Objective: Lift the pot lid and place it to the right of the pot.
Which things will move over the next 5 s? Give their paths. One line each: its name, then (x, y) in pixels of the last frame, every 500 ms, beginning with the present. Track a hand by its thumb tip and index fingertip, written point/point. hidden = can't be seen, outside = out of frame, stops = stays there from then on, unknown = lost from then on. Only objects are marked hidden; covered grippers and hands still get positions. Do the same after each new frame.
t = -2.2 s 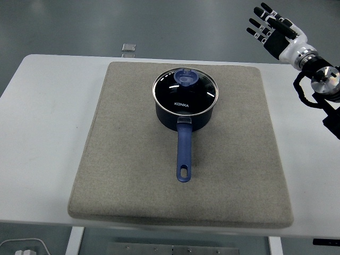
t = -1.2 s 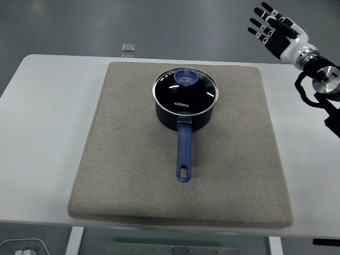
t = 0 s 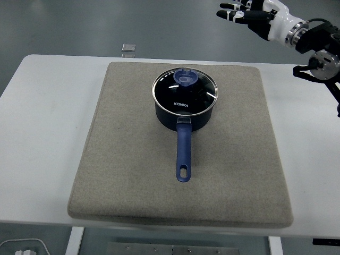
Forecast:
white and black robot hand: (218, 14)/(221, 5) (203, 56)/(195, 20) (204, 80)/(182, 47) (198, 87)/(165, 64) (202, 89)/(169, 70) (204, 91)/(171, 73) (204, 88)/(173, 72) (201, 89)/(172, 73) (197, 89)/(172, 74) stops

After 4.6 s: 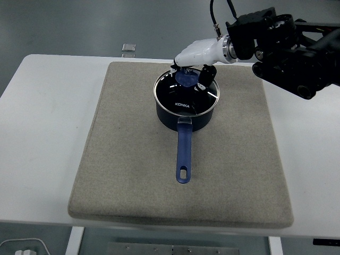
glass lid with blue knob: (186, 91) (188, 93) (188, 89) (196, 83) (227, 73) (251, 73) (259, 81) (260, 90) (253, 98) (248, 103) (248, 103)
white and black robot hand: (197, 89)/(172, 75) (196, 90)/(172, 76) (197, 85)/(174, 72) (204, 78)/(182, 66) (232, 69)/(215, 58) (255, 70)/(240, 59) (263, 79)/(249, 67) (263, 89)/(251, 78) (256, 97)/(245, 85) (253, 101)/(238, 83) (238, 86)/(226, 58)

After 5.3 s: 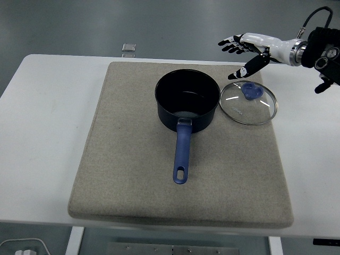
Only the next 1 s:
white and black robot hand: (229, 78)/(219, 44) (235, 37)/(239, 9) (240, 21)/(247, 2)

